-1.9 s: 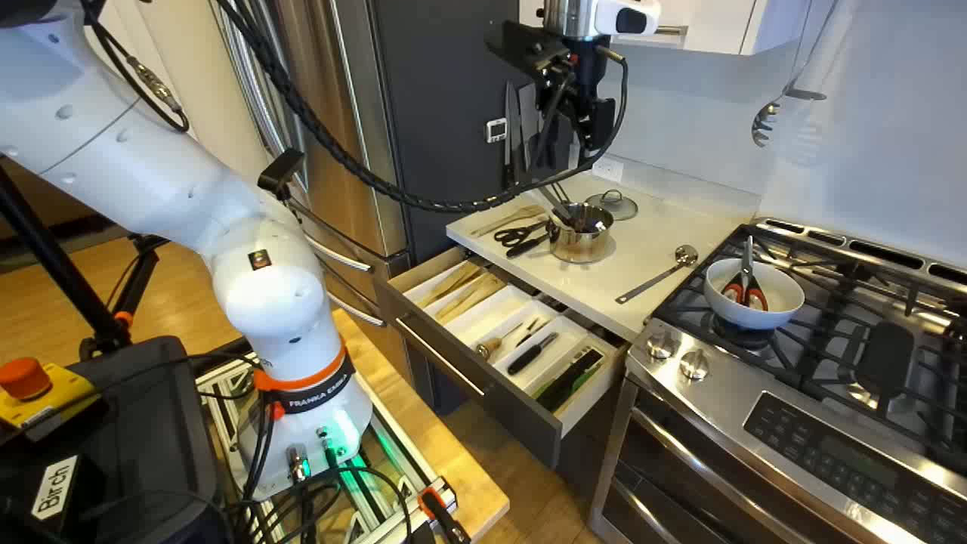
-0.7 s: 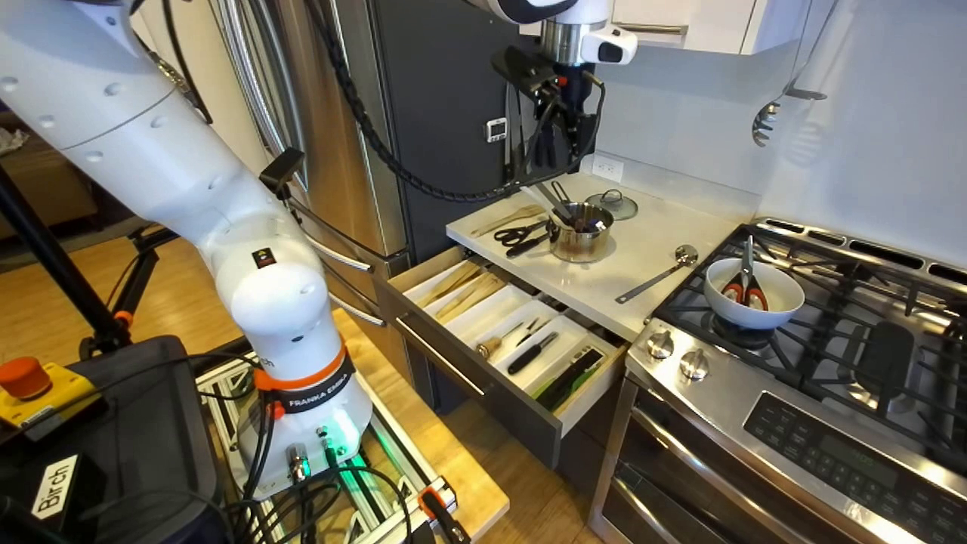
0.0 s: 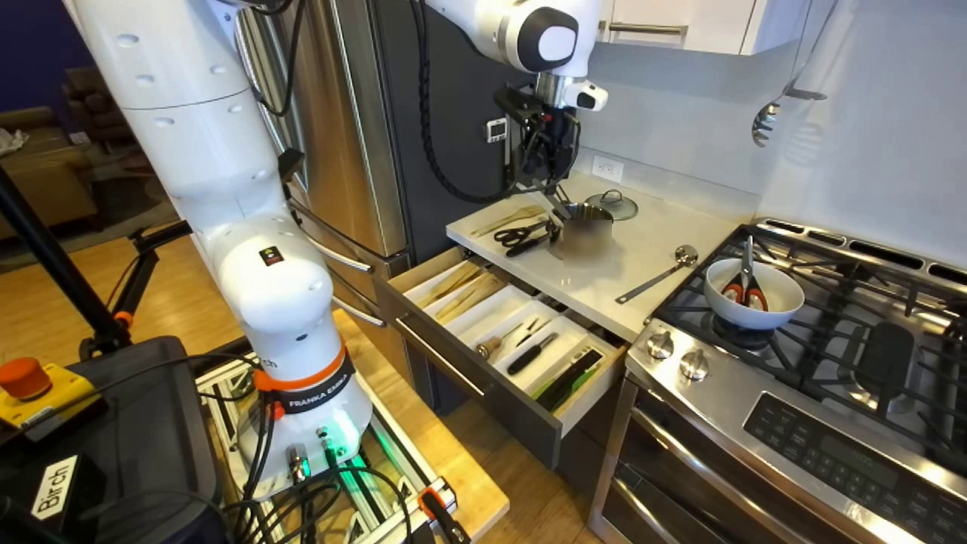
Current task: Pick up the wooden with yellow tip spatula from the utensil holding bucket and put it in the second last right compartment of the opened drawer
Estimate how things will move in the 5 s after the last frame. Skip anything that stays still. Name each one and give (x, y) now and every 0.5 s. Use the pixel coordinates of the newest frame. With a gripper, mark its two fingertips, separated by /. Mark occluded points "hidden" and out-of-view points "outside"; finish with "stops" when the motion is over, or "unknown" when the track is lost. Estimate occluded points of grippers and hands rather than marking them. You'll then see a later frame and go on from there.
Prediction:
wooden spatula with yellow tip: (561, 216) (561, 216) (561, 216) (561, 216) (559, 211) (553, 191) (547, 155) (505, 148) (491, 184) (498, 235) (505, 264)
gripper: (551, 195)/(532, 176) (552, 197)/(539, 177) (551, 203)/(540, 185) (541, 208)/(532, 196) (538, 205)/(534, 200) (544, 183)/(540, 178) (544, 140)/(540, 135) (493, 123)/(487, 117) (478, 189)/(473, 183) (489, 241)/(484, 235) (503, 243)/(498, 238)

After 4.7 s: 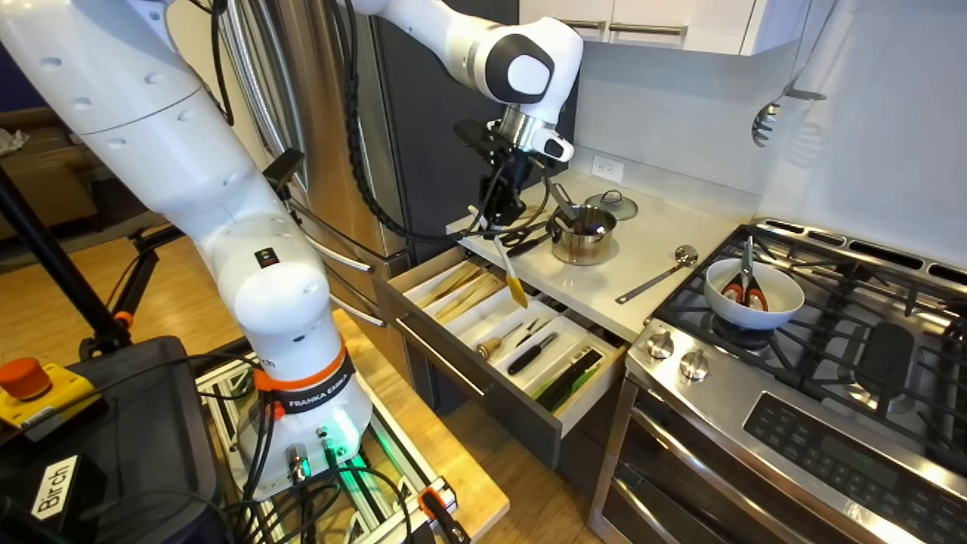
wooden spatula with yellow tip: (502, 258) (508, 270) (514, 281) (514, 283) (514, 285) (514, 287) (522, 290) (529, 295) (527, 307) (516, 330) (509, 343)
gripper: (490, 240)/(485, 235) (511, 255)/(505, 250) (511, 275)/(506, 270) (512, 277)/(507, 271) (509, 282)/(504, 277) (509, 283)/(504, 278) (515, 293)/(509, 289) (518, 297)/(511, 294) (518, 308)/(512, 305) (505, 323)/(499, 319) (497, 341)/(479, 326)

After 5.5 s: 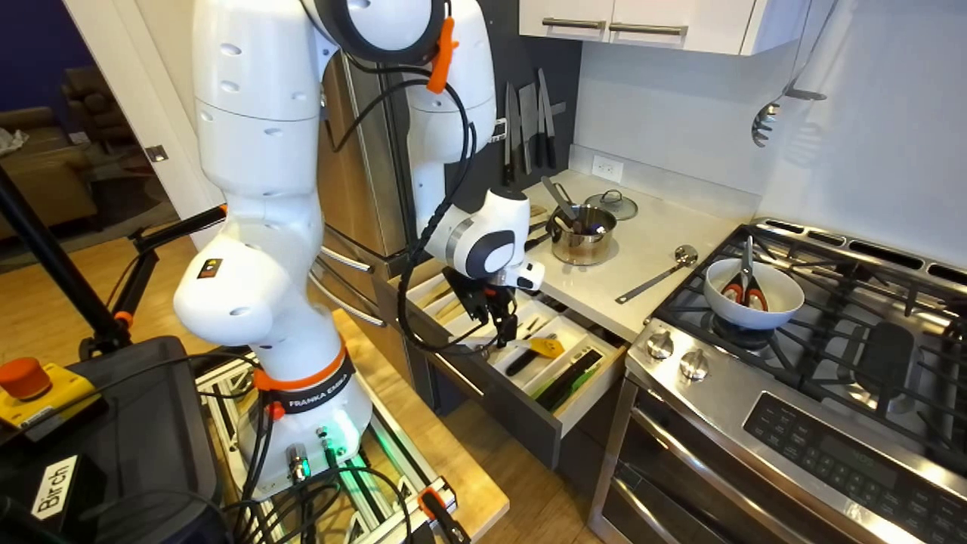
wooden spatula with yellow tip: (509, 343) (509, 343) (509, 343) (509, 343) (511, 343) (515, 341) (523, 332) (530, 334) (541, 337) (543, 334) (542, 346)
gripper: (502, 346)/(484, 322) (500, 344)/(483, 318) (500, 344)/(486, 317) (508, 354)/(497, 329) (502, 356)/(499, 348) (504, 347)/(503, 344) (512, 338)/(511, 335) (522, 345)/(520, 343) (551, 346)/(548, 345) (554, 334)/(552, 333) (553, 354)/(538, 346)

